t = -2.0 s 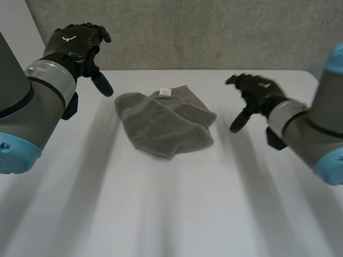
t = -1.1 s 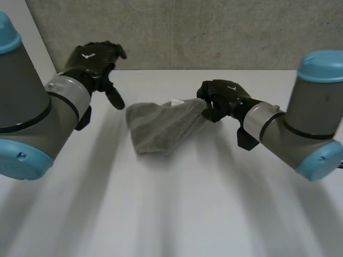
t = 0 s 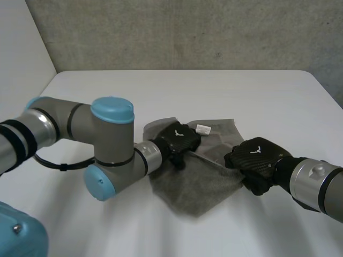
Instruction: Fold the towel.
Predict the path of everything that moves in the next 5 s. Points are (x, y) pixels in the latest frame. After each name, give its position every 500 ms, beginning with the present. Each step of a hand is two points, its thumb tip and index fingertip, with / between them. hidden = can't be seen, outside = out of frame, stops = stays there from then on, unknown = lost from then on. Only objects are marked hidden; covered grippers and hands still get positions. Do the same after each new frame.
gray towel: (193, 164) (191, 164) (189, 164) (193, 170) (197, 171) (203, 131) (201, 92) (186, 135) (182, 146) (184, 148) (186, 149)
left robot hand: (182, 167)/(197, 146) (172, 162)/(188, 143) (163, 157)/(178, 139) (174, 163)/(192, 140) (177, 168)/(199, 145) (173, 120)/(189, 101) (153, 78)/(169, 55) (134, 151)/(151, 128) (118, 169)/(134, 146) (109, 178)/(127, 154) (106, 179)/(124, 155)
right robot hand: (245, 181)/(229, 164) (238, 174)/(222, 156) (232, 167)/(216, 148) (240, 207)/(217, 159) (240, 213)/(228, 171) (248, 138)/(239, 113) (251, 77)/(239, 51) (234, 157)/(212, 133) (233, 163)/(201, 130) (239, 153)/(211, 122) (248, 149)/(226, 124)

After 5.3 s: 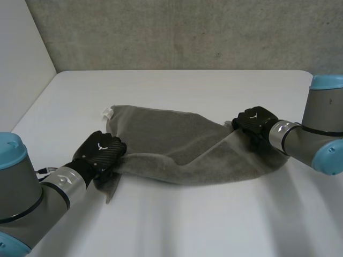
gray towel: (187, 149) (187, 149) (195, 140) (211, 117) (210, 124) (194, 106) (193, 58) (186, 110) (188, 133) (196, 126) (190, 107)
left robot hand: (105, 178)/(123, 154) (106, 180)/(124, 156) (103, 174)/(117, 152) (85, 129)/(95, 105) (76, 104)/(86, 82) (88, 126)/(96, 112) (94, 62)/(100, 49) (79, 123)/(87, 103) (91, 153)/(102, 134) (80, 143)/(89, 124) (77, 91)/(84, 73)
right robot hand: (254, 147)/(234, 126) (252, 148)/(235, 126) (274, 125)/(264, 106) (312, 80)/(305, 62) (310, 76)/(299, 60) (272, 119)/(259, 104) (266, 67)/(257, 41) (287, 109)/(275, 90) (285, 136)/(275, 122) (291, 125)/(284, 109) (288, 69)/(280, 55)

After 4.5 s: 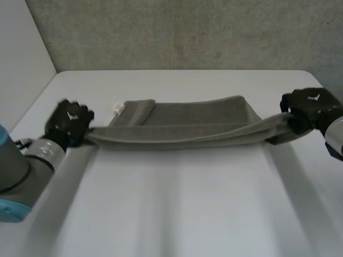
gray towel: (196, 126) (190, 107) (185, 88) (182, 98) (180, 111) (182, 127) (183, 129) (183, 133) (183, 133) (183, 133) (187, 133)
left robot hand: (80, 143)/(89, 124) (77, 91)/(84, 73) (73, 39)/(78, 22) (64, 82)/(70, 66) (60, 117)/(67, 100) (75, 111)/(83, 94) (86, 106)/(93, 82) (79, 107)/(85, 67) (76, 131)/(84, 90) (79, 151)/(86, 109) (82, 152)/(86, 109)
right robot hand: (291, 125)/(284, 109) (288, 69)/(280, 55) (284, 12)/(276, 0) (287, 57)/(277, 42) (290, 95)/(280, 78) (287, 102)/(278, 86) (277, 112)/(268, 87) (276, 110)/(267, 68) (274, 136)/(263, 92) (276, 157)/(263, 130) (283, 155)/(273, 137)

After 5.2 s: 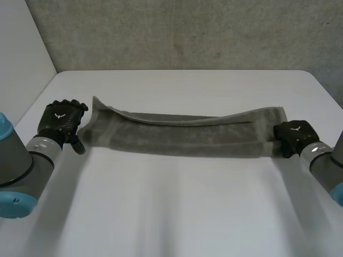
gray towel: (189, 133) (236, 137) (215, 137) (236, 140) (238, 141) (237, 142) (236, 142) (209, 150) (198, 153) (195, 153) (219, 155)
left robot hand: (82, 152)/(87, 109) (80, 150)/(85, 108) (81, 150)/(86, 107) (87, 151)/(92, 106) (107, 148)/(116, 104) (120, 149)/(131, 116) (134, 150)/(146, 128) (101, 163)/(113, 140) (88, 173)/(104, 134) (87, 162)/(100, 119) (84, 154)/(97, 108)
right robot hand: (286, 155)/(277, 136) (342, 123)/(339, 103) (247, 107)/(235, 86) (337, 130)/(326, 104) (330, 160)/(314, 119) (331, 168)/(314, 125) (332, 175)/(314, 131) (321, 183)/(299, 139) (313, 181)/(289, 139) (314, 170)/(297, 146) (312, 116)/(297, 96)

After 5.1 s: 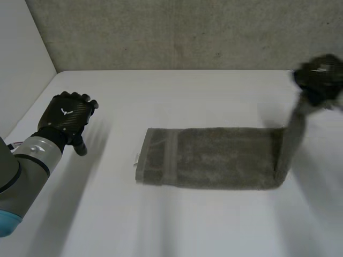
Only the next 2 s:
gray towel: (225, 156) (196, 157) (194, 157) (187, 156) (169, 153)
left robot hand: (83, 153)/(96, 106) (96, 149)/(109, 100) (104, 150)/(119, 100) (108, 145)/(123, 94) (105, 129)/(115, 74)
right robot hand: (311, 103)/(296, 83) (182, 143)/(160, 114) (224, 160)/(201, 126) (227, 175)/(208, 155) (159, 162)/(139, 141)

